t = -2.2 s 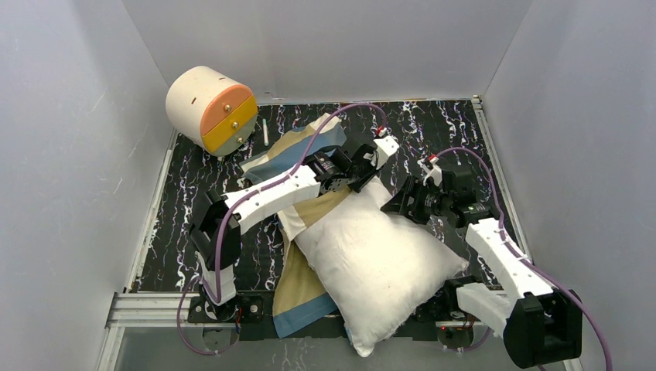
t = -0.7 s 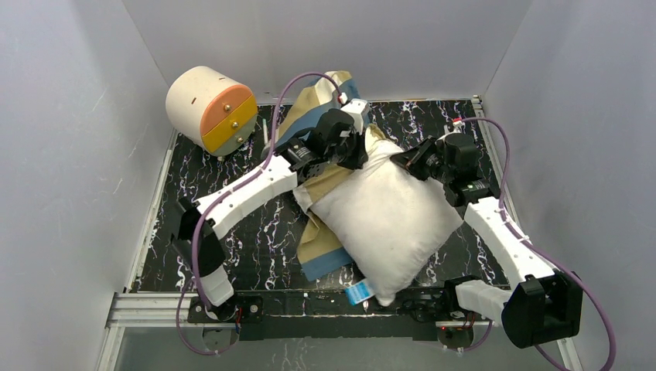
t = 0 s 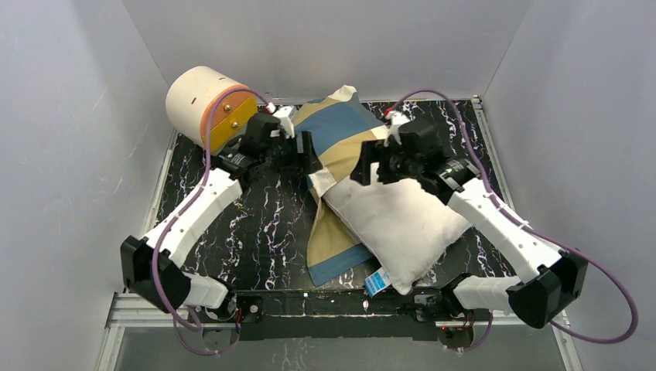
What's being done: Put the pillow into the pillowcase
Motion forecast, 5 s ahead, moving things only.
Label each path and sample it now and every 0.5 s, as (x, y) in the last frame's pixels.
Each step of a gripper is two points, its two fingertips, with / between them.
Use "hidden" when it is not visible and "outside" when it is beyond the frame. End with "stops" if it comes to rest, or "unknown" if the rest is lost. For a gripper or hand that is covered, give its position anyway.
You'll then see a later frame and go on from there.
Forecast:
white pillow: (387, 207) (387, 207) (385, 206) (370, 197) (361, 186) (368, 184) (369, 182) (359, 174) (352, 167) (352, 168) (366, 169)
blue and tan pillowcase: (336, 172) (331, 172) (333, 168) (327, 147) (315, 137) (312, 137) (349, 124) (384, 105) (407, 98) (406, 99) (389, 108)
robot's left gripper: (298, 164)/(320, 168) (295, 201)/(316, 202) (308, 213)/(314, 213) (319, 167)/(320, 167) (317, 156)/(318, 156) (330, 147)/(331, 147) (345, 131)/(358, 136) (308, 149)/(330, 163) (302, 128)/(327, 146) (307, 102)/(332, 120) (323, 130)/(324, 131)
robot's right gripper: (352, 174)/(377, 170) (337, 195)/(360, 176) (337, 198)/(359, 183) (330, 163)/(330, 163) (330, 132)/(330, 132) (338, 131)/(338, 131) (369, 115)/(369, 115) (381, 113)/(381, 113) (388, 112)/(388, 112) stops

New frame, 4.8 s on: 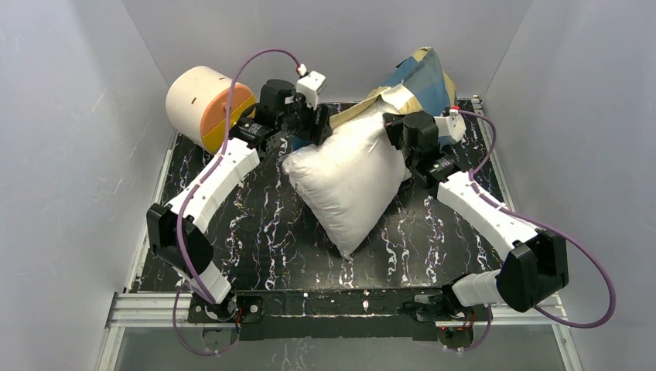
white pillow: (353, 169) (393, 170) (390, 176) (392, 190) (393, 202) (389, 202) (389, 201) (402, 201) stops
blue and tan pillowcase: (404, 98) (359, 128) (356, 130) (342, 146) (332, 162) (334, 169) (335, 169) (334, 190) (332, 200) stops
robot's left gripper: (314, 120)/(330, 132) (325, 142)/(326, 143) (330, 175)/(331, 175) (336, 224)/(337, 224) (326, 211)/(347, 225) (281, 159)/(308, 161) (326, 177)/(328, 177) (341, 214)/(346, 215) (253, 204)/(281, 195) (233, 233)/(253, 219) (243, 235)/(258, 225)
robot's right gripper: (388, 115)/(388, 115) (405, 101)/(405, 101) (393, 113)/(393, 113) (362, 141)/(380, 149) (377, 105)/(400, 105) (373, 131)/(391, 133) (381, 138)/(381, 138) (373, 150)/(373, 150) (367, 158)/(367, 158) stops

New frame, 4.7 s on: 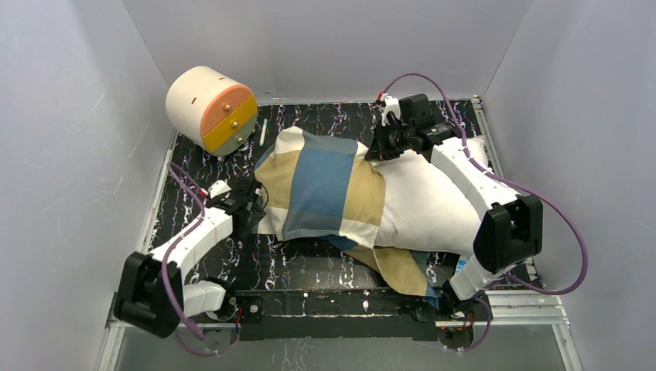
white pillow: (408, 201) (406, 199) (386, 203) (370, 199) (367, 197) (364, 196) (362, 195) (360, 199) (358, 205) (356, 211) (353, 222)
blue and tan pillowcase: (331, 200) (328, 201) (305, 212) (289, 210) (289, 210) (288, 196) (287, 178) (285, 175) (283, 177) (281, 179) (275, 179)
robot's left gripper: (237, 233)/(255, 221) (248, 229)/(250, 227) (187, 206)/(188, 204) (191, 175)/(202, 170) (282, 142)/(305, 146) (321, 145)/(337, 153) (335, 135)/(337, 136) (348, 137)/(350, 137) (343, 141)/(345, 142) (340, 149)/(343, 150) (294, 148)/(310, 151)
robot's right gripper: (366, 157)/(366, 157) (362, 161)/(362, 161) (338, 172)/(338, 172) (314, 157)/(324, 160) (398, 133)/(420, 139) (410, 176)/(425, 185) (414, 197)/(417, 198) (399, 213)/(406, 217) (406, 141)/(429, 145) (355, 172)/(362, 171) (339, 199)/(339, 199)

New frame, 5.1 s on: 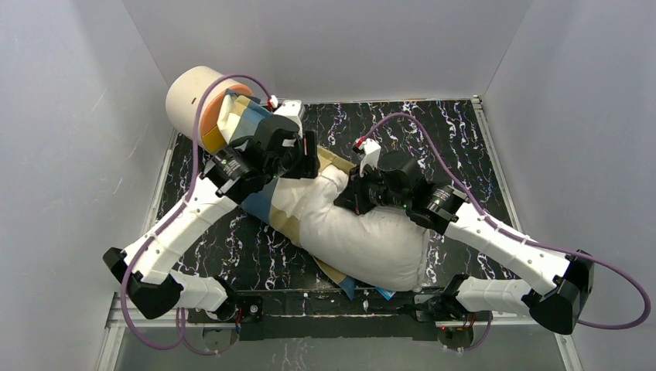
white pillow: (353, 225) (355, 226) (352, 225) (351, 223) (351, 224) (351, 224) (351, 224) (350, 224) (352, 212) (360, 204) (361, 204)
blue and tan pillowcase: (273, 179) (274, 179) (274, 178) (274, 176) (274, 176) (274, 176) (274, 176) (274, 176) (282, 167) (287, 161) (290, 158)
robot's left gripper: (295, 160)/(316, 165) (306, 172)/(311, 173) (319, 170)/(321, 171) (321, 164)/(323, 165) (332, 150)/(336, 151) (299, 165)/(317, 174) (304, 166)/(306, 168) (322, 170)/(324, 171) (319, 174)/(324, 177) (296, 174)/(311, 181) (326, 161)/(328, 162)
robot's right gripper: (335, 200)/(335, 200) (327, 192)/(339, 188) (328, 195)/(328, 195) (324, 189)/(324, 189) (323, 189)/(323, 189) (323, 189)/(323, 189) (322, 188)/(322, 188) (322, 183)/(322, 183) (327, 165)/(327, 165) (355, 154)/(358, 155) (354, 171)/(376, 160)

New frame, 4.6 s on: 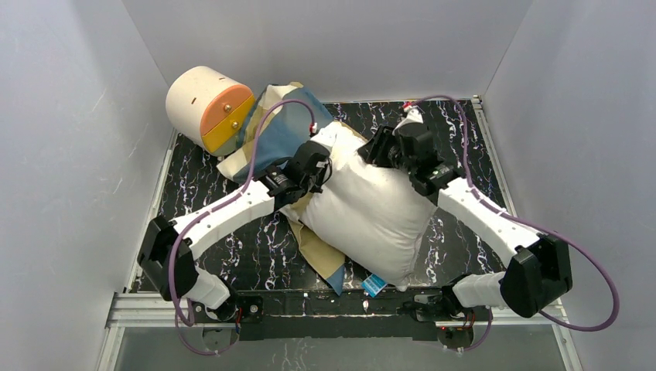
white pillow: (363, 203) (360, 205) (357, 207) (356, 206) (364, 198) (358, 197) (348, 191) (345, 176) (360, 172) (393, 167) (398, 164)
blue and tan pillowcase: (288, 160) (290, 157) (292, 154) (297, 152) (308, 153) (306, 153) (302, 147) (296, 135) (310, 130) (342, 125) (347, 121)
robot's left gripper: (311, 174)/(315, 176) (328, 163)/(330, 164) (337, 164)/(339, 165) (349, 171)/(351, 171) (311, 166)/(327, 169) (272, 213)/(294, 213) (291, 215)/(292, 215) (303, 201)/(304, 201) (338, 150)/(339, 150) (334, 169)/(352, 181) (310, 209)/(332, 225)
robot's right gripper: (358, 150)/(371, 153) (349, 181)/(369, 167) (335, 172)/(335, 172) (342, 163)/(342, 163) (360, 153)/(372, 157) (322, 187)/(344, 174) (314, 186)/(315, 185) (321, 152)/(321, 152) (351, 122)/(351, 122) (397, 139)/(397, 139) (404, 127)/(404, 127)

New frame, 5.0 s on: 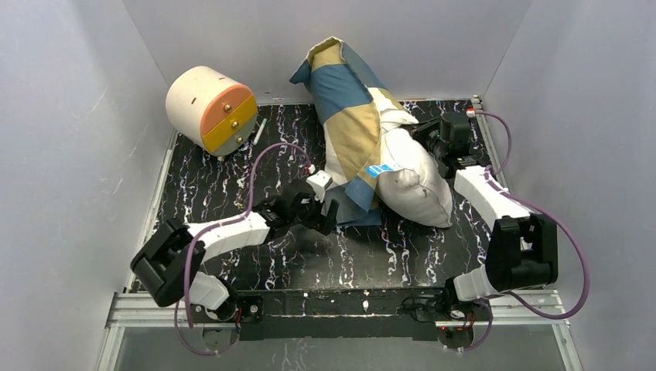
white pillow: (399, 164) (398, 163) (398, 162) (399, 161) (399, 161) (393, 163) (376, 169) (368, 172) (366, 174) (365, 175) (369, 165)
blue and tan pillowcase: (347, 121) (347, 120) (348, 118) (350, 116) (350, 115) (342, 118) (321, 124) (310, 129) (305, 129) (301, 129) (296, 126)
robot's left gripper: (312, 207)/(333, 224) (339, 197)/(360, 217) (341, 193)/(343, 194) (332, 193)/(355, 212) (347, 185)/(372, 200) (372, 192)/(374, 193) (362, 201)/(364, 202) (342, 208)/(344, 209) stops
robot's right gripper: (404, 127)/(404, 127) (402, 126)/(402, 126) (402, 125)/(402, 125) (405, 122)/(405, 122) (405, 122)/(405, 122) (398, 121)/(398, 121) (372, 131)/(377, 138) (375, 145)/(393, 138) (380, 140)/(391, 127) (358, 136)/(365, 123) (350, 127)/(350, 127)

